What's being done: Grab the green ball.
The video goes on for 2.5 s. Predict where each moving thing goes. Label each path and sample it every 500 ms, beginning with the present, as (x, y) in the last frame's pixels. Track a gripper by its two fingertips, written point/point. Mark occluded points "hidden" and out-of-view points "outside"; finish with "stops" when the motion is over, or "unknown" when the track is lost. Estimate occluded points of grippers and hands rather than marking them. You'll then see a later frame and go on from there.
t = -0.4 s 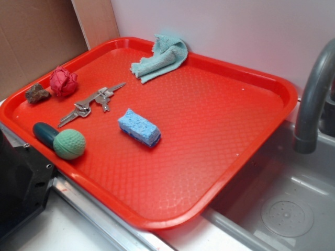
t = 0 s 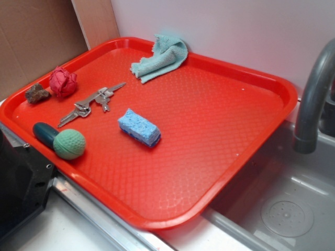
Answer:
robot's right gripper: outside (10, 56)/(36, 73) (12, 57)/(38, 75) (36, 109)/(56, 130) (76, 136)/(94, 159) (74, 127)/(86, 140)

